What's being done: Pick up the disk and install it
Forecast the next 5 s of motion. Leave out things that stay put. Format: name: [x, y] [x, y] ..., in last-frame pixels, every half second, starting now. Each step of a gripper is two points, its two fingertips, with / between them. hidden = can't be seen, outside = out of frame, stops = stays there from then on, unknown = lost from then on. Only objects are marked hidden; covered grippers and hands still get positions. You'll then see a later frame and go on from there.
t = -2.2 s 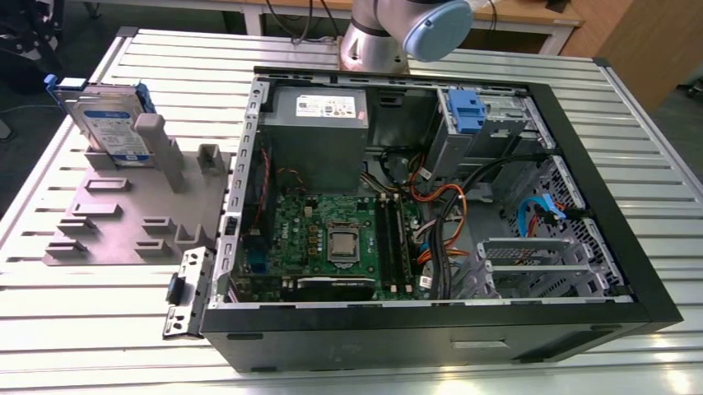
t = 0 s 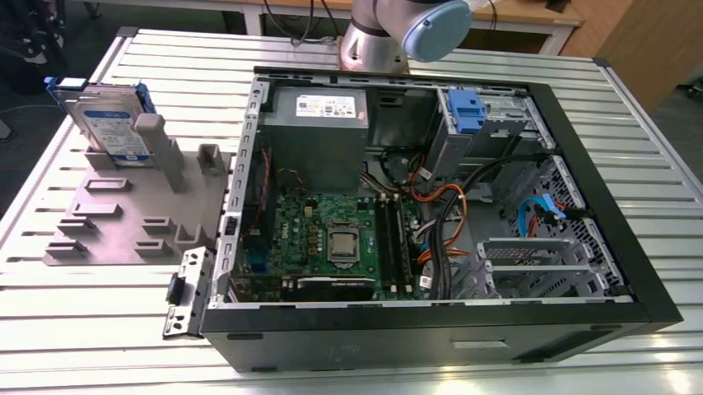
gripper: [65, 71]/[61, 76] [70, 67]/[57, 81] [75, 65]/[55, 89] [79, 67]/[57, 94] [81, 70]/[62, 97] [84, 73]/[66, 100] [85, 77]/[68, 104] [86, 81]/[70, 108] [89, 85]/[73, 112] [90, 92]/[77, 115] [90, 92]/[77, 115]

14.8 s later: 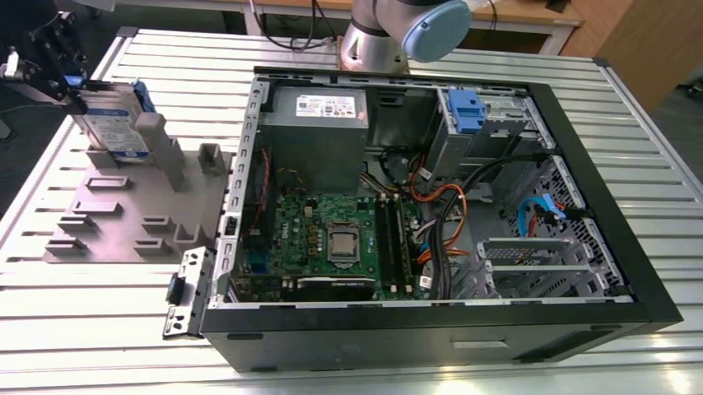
hard disk in blue caddy: [110, 120] [109, 117] [108, 115] [107, 112] [105, 109] [104, 106] [103, 103] [102, 99] stops
gripper: [89, 99]/[81, 113] [87, 97]/[79, 111] [85, 94]/[77, 107] [84, 91]/[75, 105] [82, 88]/[73, 101] [79, 84]/[71, 98] [77, 80]/[68, 94] [75, 77]/[66, 90] stops

